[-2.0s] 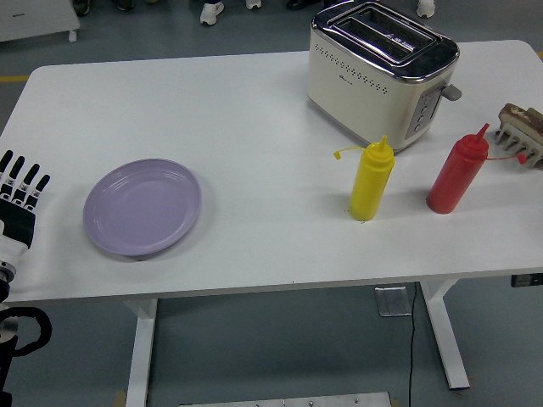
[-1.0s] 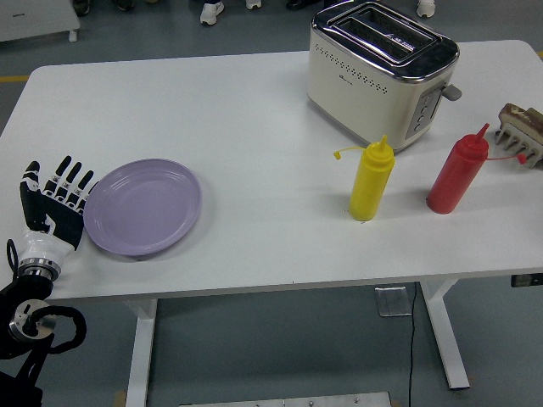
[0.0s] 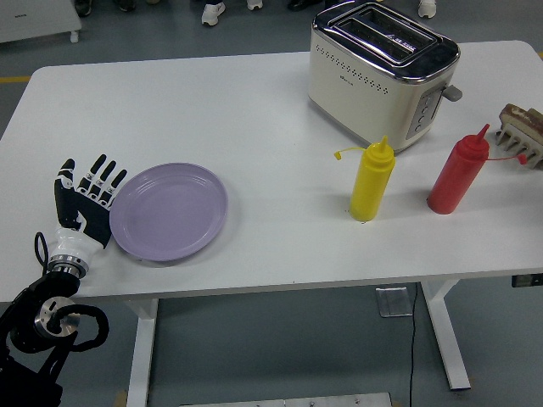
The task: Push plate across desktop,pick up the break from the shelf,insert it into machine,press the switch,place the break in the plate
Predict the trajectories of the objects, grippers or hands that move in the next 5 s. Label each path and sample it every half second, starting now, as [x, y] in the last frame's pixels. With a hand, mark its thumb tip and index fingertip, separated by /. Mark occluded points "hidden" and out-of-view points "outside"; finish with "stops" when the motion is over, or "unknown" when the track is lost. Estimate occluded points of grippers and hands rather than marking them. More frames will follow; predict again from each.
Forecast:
purple plate: [169, 212] [181, 211] [204, 211] [224, 212] [230, 213] stops
slice of bread: [524, 130] [524, 130] [524, 130] [524, 130] [524, 126] [523, 99] [520, 44] [509, 2] [434, 0] [402, 2] [390, 8]
left robot hand: [71, 159]/[103, 155] [85, 157]/[117, 153] [111, 153]/[143, 149] [134, 149]/[166, 147] [136, 149]/[167, 147] [91, 142]/[122, 136] [0, 123]/[30, 109] [0, 146]/[0, 131] [0, 148]/[0, 134] stops
right robot hand: outside [530, 126]/[541, 89] [521, 128]/[540, 90] [515, 128]/[530, 99] [521, 119]/[528, 102] [531, 84]/[537, 66] [540, 25]/[541, 7] outside outside outside [411, 0]/[411, 0]

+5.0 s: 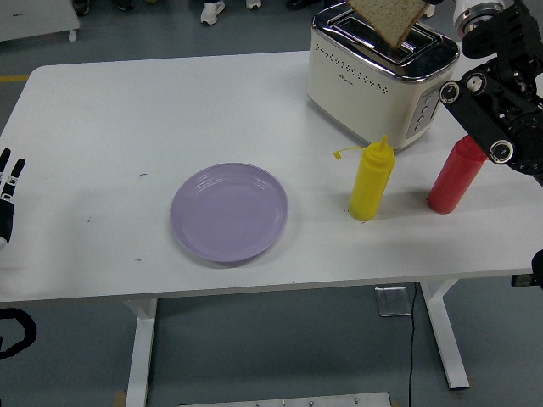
slice of bread: [390, 8] [389, 19] [389, 29] [365, 39] [365, 39] [365, 39] [365, 39] [365, 39] [365, 39] [364, 41] [363, 45]
gray toaster lever: hidden hidden hidden hidden [451, 92] [451, 92] [451, 92] [451, 92] [451, 93] [449, 95] [443, 103]
right robot hand: [411, 0]/[411, 0] [399, 0]/[402, 0] [392, 3]/[399, 0] [381, 10]/[392, 0] [431, 0]/[445, 0] [467, 24]/[480, 17] [476, 53]/[474, 49] [459, 85]/[456, 79] [456, 93]/[452, 86] [455, 101]/[449, 92] [449, 108]/[442, 102]

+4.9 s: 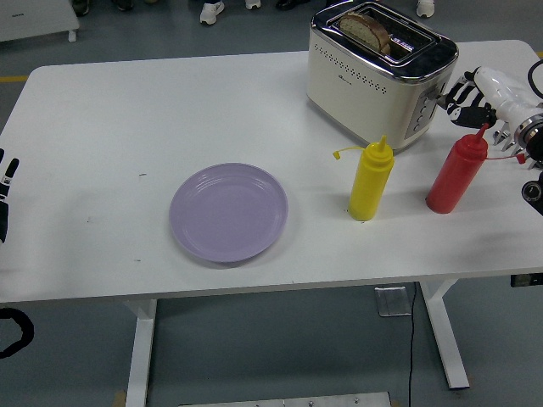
gray toaster lever: [445, 101] [438, 110] [437, 111] [442, 103] [442, 103] [442, 103] [442, 103] [442, 103] hidden hidden hidden
right robot hand: [451, 107]/[444, 100] [443, 115]/[437, 108] [444, 113]/[438, 106] [464, 81]/[463, 69] [479, 35]/[493, 16] [437, 14]/[455, 2] [386, 15]/[398, 0] [351, 22]/[367, 3] [346, 35]/[358, 8] stops

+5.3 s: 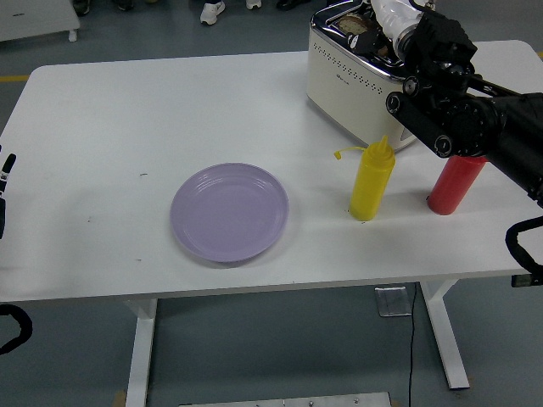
slice of bread: [361, 45] [362, 41] [368, 29] hidden [336, 0] [295, 50] [227, 132] [216, 173] [214, 190] [222, 206] [221, 207]
right robot hand: [350, 36]/[360, 12] [356, 29]/[364, 9] [369, 10]/[376, 3] outside outside outside [218, 98]/[214, 79] [205, 142]/[201, 124] [205, 159]/[202, 142] [213, 174]/[210, 158] [210, 176]/[209, 158]

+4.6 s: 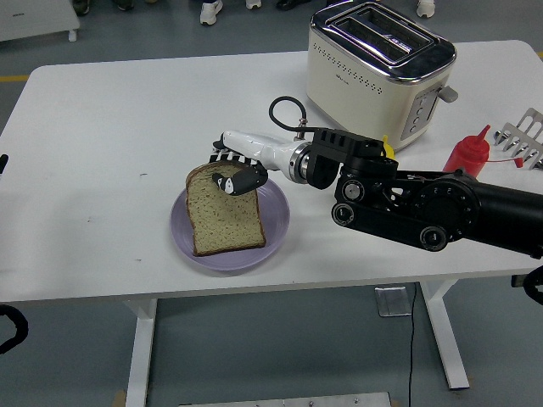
right robot hand: [215, 176]/[211, 161] [209, 176]/[208, 158] [200, 131]/[202, 116] [207, 28]/[213, 22] outside outside outside outside outside outside outside

